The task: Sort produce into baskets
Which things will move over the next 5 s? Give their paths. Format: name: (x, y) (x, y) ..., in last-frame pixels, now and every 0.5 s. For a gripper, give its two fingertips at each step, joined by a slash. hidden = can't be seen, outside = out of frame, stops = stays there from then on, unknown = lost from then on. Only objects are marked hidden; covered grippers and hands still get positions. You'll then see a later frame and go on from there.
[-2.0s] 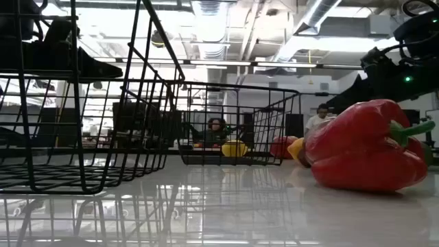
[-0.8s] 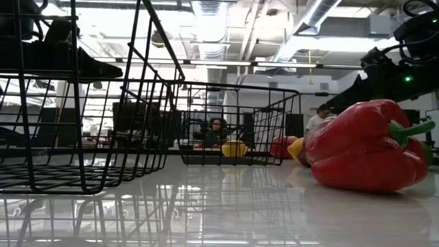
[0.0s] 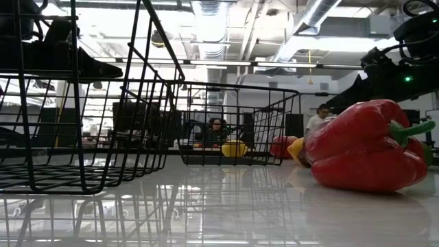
robot's left gripper: (123, 74)/(122, 73) (123, 74)/(122, 73) (123, 74)/(122, 73) (123, 74)/(122, 72) (122, 78)/(123, 61) (121, 80)/(124, 63) (117, 32)/(114, 16) (130, 34)/(130, 16) (154, 20)/(151, 4) outside outside
robot's right gripper: (327, 105)/(332, 113) (327, 105)/(332, 113) (327, 105)/(332, 113) (327, 105)/(332, 113) (326, 104)/(332, 112) (327, 105)/(332, 114) (318, 77)/(319, 85) (329, 84)/(328, 86) (343, 91)/(337, 94) (394, 98)/(398, 92) (412, 127)/(420, 118)

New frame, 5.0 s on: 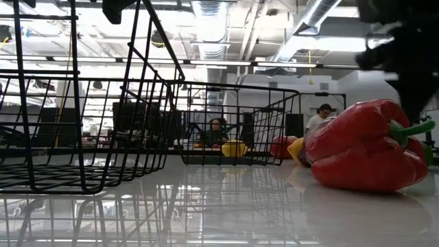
green lime: (420, 155) (420, 155) (420, 155) hidden hidden (258, 69) (218, 145) (209, 148) stops
robot's left gripper: outside outside outside outside (146, 3)/outside outside outside outside stops
robot's right gripper: (412, 127)/(420, 118) (402, 148)/(423, 143) (408, 167)/(420, 158) (392, 129)/(400, 124) (268, 35)/(277, 47) (247, 52)/(256, 66) (294, 77)/(303, 86) (352, 114)/(349, 114) (368, 127)/(360, 123) (385, 160)/(384, 153) (379, 164)/(380, 157)

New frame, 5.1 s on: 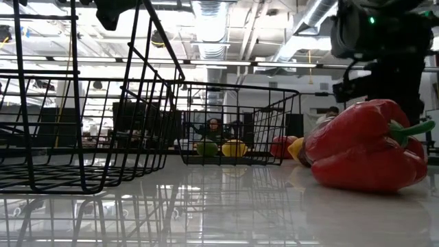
off-white garlic: hidden hidden hidden hidden hidden (340, 80) hidden hidden hidden (3, 167) (3, 167)
robot's right gripper: (383, 160)/(383, 154) (379, 135)/(379, 131) (386, 145)/(390, 139) (390, 164)/(394, 156) (385, 142)/(387, 139) (294, 18)/(294, 44) outside outside/(149, 16) (206, 3)/(211, 29) (301, 53)/(292, 71) (336, 70)/(320, 91)

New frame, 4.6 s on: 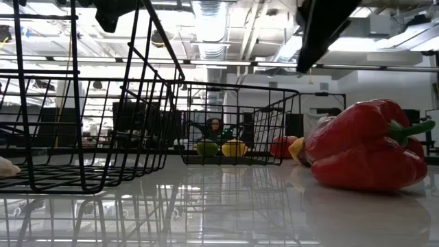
red bell pepper: (368, 146) (368, 146) (368, 146) (363, 143) (348, 132) hidden (17, 122) hidden hidden hidden hidden
dark avocado: (331, 144) (331, 144) (331, 144) (327, 144) (315, 145) (314, 145) (313, 145) (311, 145) (309, 145) (307, 145) (229, 25)
robot's left gripper: (143, 4)/outside (143, 0)/outside outside stops
robot's right gripper: (317, 54)/(307, 76) (332, 66)/(318, 90) (356, 89)/(344, 96) (357, 156)/(350, 148) (342, 135)/(337, 131) outside outside/(167, 8) (252, 67)/(259, 80) (294, 141)/(304, 126) (292, 156)/(302, 143) outside/(215, 10)

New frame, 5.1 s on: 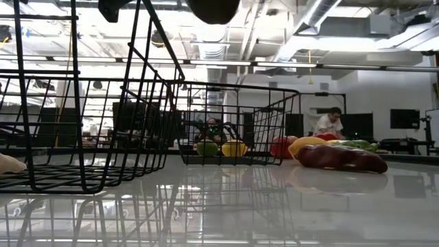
dark avocado: (213, 1) (235, 81) (252, 145) (253, 145) stops
reddish-brown sweet potato: (341, 158) (341, 158) (341, 158) (341, 158) (341, 154) (343, 134) (348, 104) (297, 43) hidden hidden (103, 154)
green corn cob in husk: (353, 151) (353, 151) (353, 151) (355, 150) (359, 148) (370, 151) (376, 153) stops
orange-yellow lemon: (309, 150) (309, 150) (309, 150) (309, 150) (310, 150) (312, 150) (313, 150) (302, 150) (295, 151) stops
robot's right gripper: outside (209, 61)/(225, 58) (266, 44)/(279, 43) (315, 100)/(330, 97) (330, 158)/(340, 149) (339, 158)/(344, 152) (345, 103)/(349, 101) (292, 38)/(299, 43) outside outside/(138, 6) (246, 24)/(253, 36)

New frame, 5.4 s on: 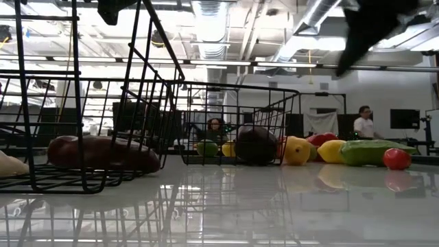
green corn cob in husk: (376, 153) (376, 153) (376, 153) (375, 153) (376, 148) (354, 114) (278, 41) (184, 11) (97, 66) (51, 148) (45, 148)
robot's right gripper: (339, 78)/(344, 73) (376, 110)/(385, 106) (373, 127)/(378, 122) (373, 146)/(369, 135) (370, 161)/(363, 150) (349, 122)/(350, 119) (278, 3)/(275, 36) outside/(173, 5) outside/(157, 23) (277, 34)/(276, 48) (329, 121)/(333, 118)

